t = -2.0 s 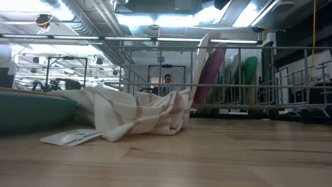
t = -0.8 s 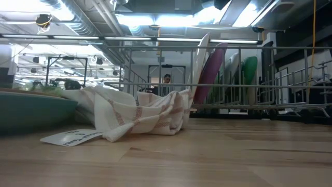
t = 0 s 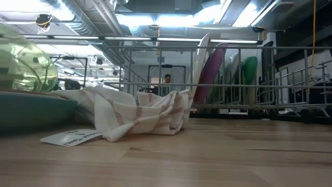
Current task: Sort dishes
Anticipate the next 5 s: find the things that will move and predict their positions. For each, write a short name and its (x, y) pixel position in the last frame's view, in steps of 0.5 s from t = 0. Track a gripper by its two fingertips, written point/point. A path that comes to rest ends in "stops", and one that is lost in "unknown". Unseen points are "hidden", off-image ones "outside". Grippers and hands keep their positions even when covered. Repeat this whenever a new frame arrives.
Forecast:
translucent green plate: (8, 63) (35, 25) (54, 18) (72, 10) (90, 4) (103, 1) (110, 3) (144, 7) (189, 4) (225, 1) (261, 9)

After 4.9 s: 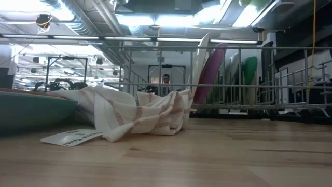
translucent green plate: (255, 1) (280, 31) (283, 46) (286, 61) (288, 75) (289, 78) (283, 79) stops
robot's right gripper: outside (282, 3)/(282, 3) (283, 20)/(283, 20) (287, 38)/(287, 38) (291, 51)/(291, 51) (294, 56)/(297, 58) (307, 58)/(314, 62) (293, 13)/(294, 25) outside outside outside/(223, 5)

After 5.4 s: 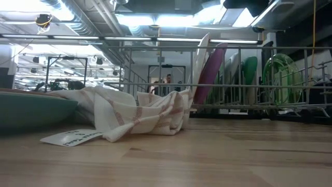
orange divided plate: (10, 97) (10, 97) (10, 97) (10, 97) (9, 90) (9, 81) (15, 72) (16, 71) (17, 70) (19, 69) (19, 66)
light grey plate: hidden hidden hidden hidden hidden (14, 97) (16, 90) (17, 89) (17, 88) (20, 86) hidden
robot's right gripper: outside/(223, 5) outside/(223, 5) outside/(224, 5) outside/(224, 5) outside/(224, 5) outside/(223, 5) outside (105, 47)/(101, 36) (69, 78)/(60, 60) (65, 84)/(55, 66) (63, 82)/(59, 75)

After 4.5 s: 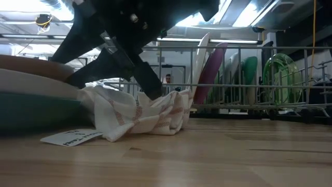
orange divided plate: (19, 69) (19, 66) (19, 64) (20, 60) (19, 46) (19, 31) (22, 21) (35, 16) (52, 11) hidden hidden
robot's right gripper: (65, 84)/(55, 66) (63, 82)/(59, 75) (61, 80)/(57, 74) (61, 74)/(57, 67) (56, 66)/(54, 60) (58, 65)/(56, 60) (57, 64)/(56, 61) (61, 62)/(60, 60) outside outside outside

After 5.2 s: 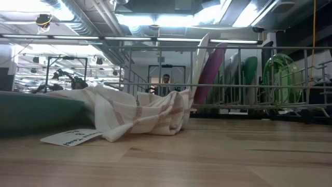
orange divided plate: hidden (271, 1) (273, 11) (276, 26) (277, 41) (278, 50) (279, 56) (279, 55) (279, 46) (279, 36) (276, 27)
robot's left gripper: outside (141, 13)/(140, 13) (168, 17)/(167, 14) (172, 15)/(170, 12) stops
robot's right gripper: outside outside outside outside (284, 10)/(283, 12) (285, 22)/(284, 23) (283, 34)/(283, 35) (287, 37)/(287, 37) (292, 22)/(291, 23) (292, 20)/(292, 21) (292, 8)/(291, 9)

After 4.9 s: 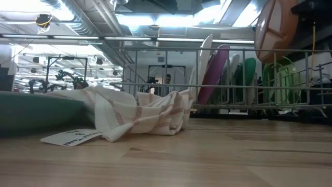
orange divided plate: (276, 28) (274, 17) (265, 22) (266, 32) (268, 41) (271, 48) (273, 55) (273, 54) (272, 50) (269, 46) (262, 33)
robot's left gripper: (171, 16)/(169, 12) (172, 15)/(170, 11) (178, 10)/(176, 7) (179, 16)/(177, 13) (177, 14)/(175, 10) (174, 6)/outside (175, 6)/outside (175, 6)/outside (175, 6)/outside outside outside
robot's right gripper: (292, 10)/(291, 10) outside outside (259, 19)/(259, 19) (275, 21)/(274, 21) (280, 29)/(280, 29) (280, 42)/(280, 42) (278, 39)/(278, 39) (279, 27)/(278, 28) (277, 28)/(276, 29) (272, 15)/(271, 16)

